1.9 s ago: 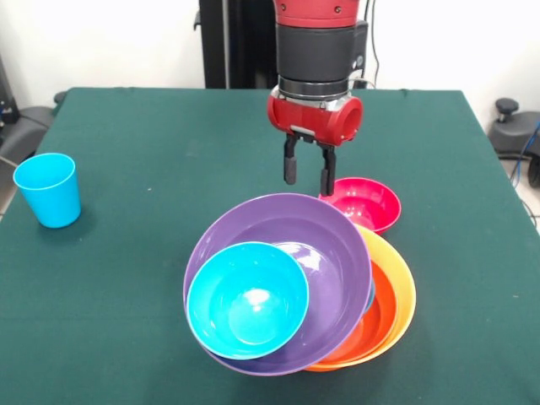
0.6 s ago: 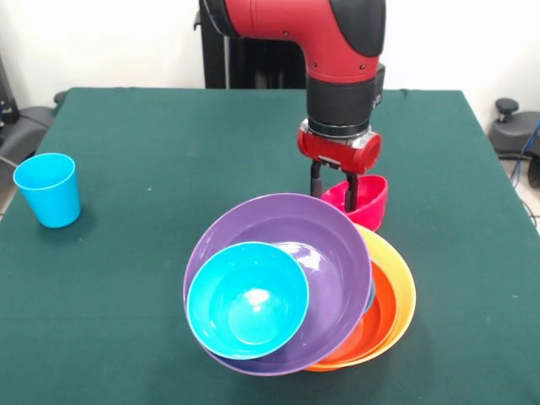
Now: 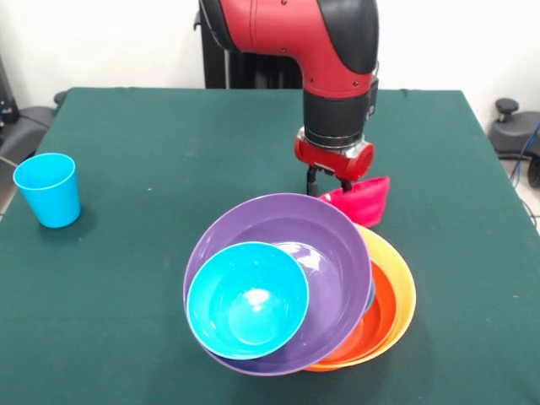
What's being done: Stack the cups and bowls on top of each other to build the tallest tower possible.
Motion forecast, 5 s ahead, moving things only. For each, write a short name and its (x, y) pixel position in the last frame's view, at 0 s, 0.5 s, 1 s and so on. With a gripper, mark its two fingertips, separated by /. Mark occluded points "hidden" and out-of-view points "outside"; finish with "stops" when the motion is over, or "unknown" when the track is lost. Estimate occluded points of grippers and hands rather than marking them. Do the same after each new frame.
pink bowl: (355, 202) (346, 200) (350, 202) (355, 207) (355, 204) (350, 184) (347, 185) (344, 182) (350, 160) (356, 145) (358, 131)
gripper: (342, 213)/(319, 203) (342, 214)/(319, 204) (330, 211)/(325, 209) (327, 210)/(324, 208) (329, 183)/(329, 183) (325, 156)/(325, 156) (323, 157)/(323, 157) (319, 154)/(319, 154) (324, 130)/(324, 130) (329, 114)/(329, 114) (330, 102)/(330, 102)

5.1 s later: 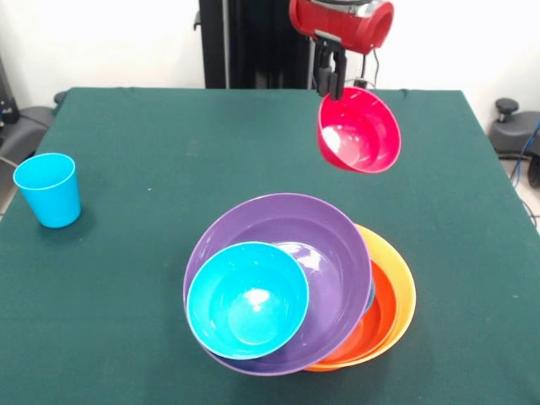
pink bowl: (359, 130) (363, 117) (354, 113) (336, 118) (320, 128) (285, 155) (251, 188) (257, 213) (263, 236) (253, 261) (248, 276)
gripper: (330, 101)/(330, 101) (333, 81)/(333, 81) (321, 76)/(321, 76) (291, 70)/(291, 70) (279, 85)/(279, 85) (248, 111)/(248, 111) (212, 149)/(212, 149) (223, 185)/(223, 185) (226, 204)/(226, 204) (217, 219)/(217, 219) (207, 234)/(207, 234)

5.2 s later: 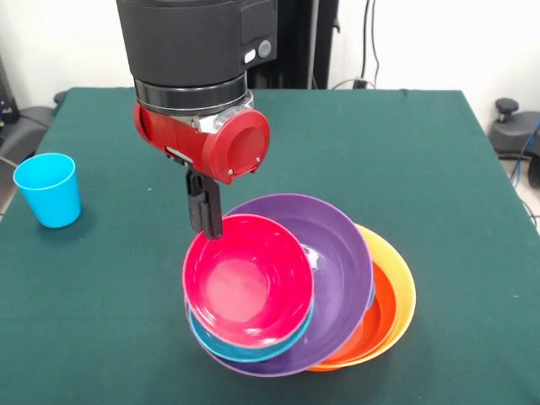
pink bowl: (248, 281) (247, 287) (239, 292) (231, 288) stops
light blue bowl: (251, 304) (251, 305) (245, 301) (238, 296) stops
gripper: (208, 237)/(208, 237) (209, 237)/(209, 237) (226, 243)/(195, 224) (226, 235)/(195, 216) (224, 206)/(191, 189) (208, 164)/(174, 148) (163, 145)/(133, 130) (128, 139)/(106, 124) (107, 160)/(90, 145) (105, 172)/(89, 158) (113, 177)/(95, 163)

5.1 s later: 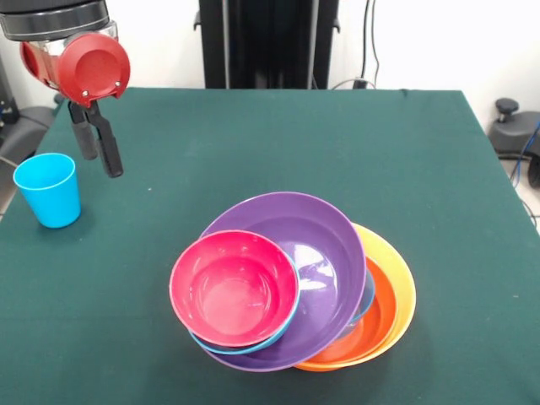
gripper: (113, 178)/(95, 164) (124, 181)/(105, 168) (132, 174)/(112, 162) (124, 175)/(104, 163) (101, 164)/(80, 152) (65, 164)/(48, 151) (77, 186)/(60, 172) (109, 209)/(90, 195) (108, 217)/(89, 204) (76, 200)/(58, 186) outside

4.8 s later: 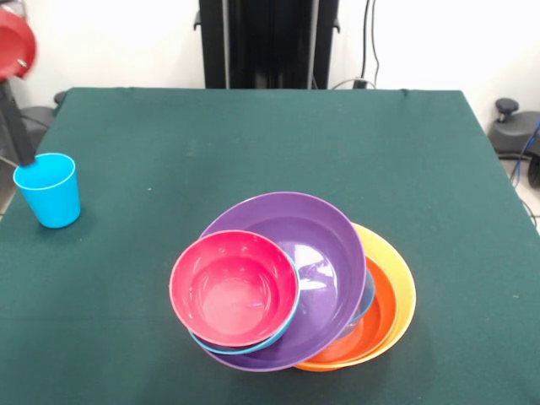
gripper: (26, 168)/(10, 156) outside (49, 151)/(32, 139) (73, 155)/(55, 143) (72, 162)/(52, 150) (93, 189)/(73, 176) (101, 200)/(80, 188) (97, 199)/(76, 187) (74, 194)/(55, 181) (39, 181)/(22, 168) (41, 180)/(25, 167)

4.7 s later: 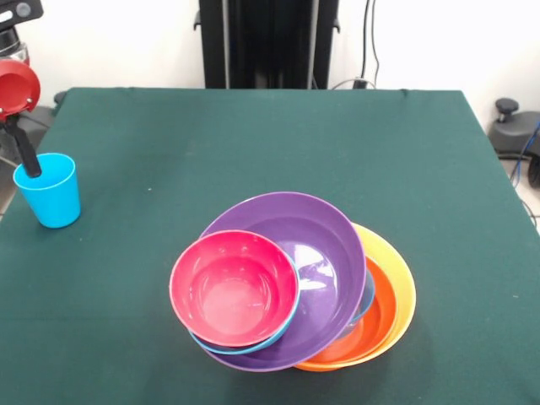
gripper: (36, 178)/(21, 165) (50, 183)/(33, 171) (60, 186)/(43, 174) (73, 190)/(54, 178) (80, 194)/(61, 182) (83, 200)/(65, 188) (77, 202)/(59, 191) (99, 216)/(81, 205) (122, 232)/(104, 222) (120, 218)/(101, 208) (82, 188)/(62, 177)

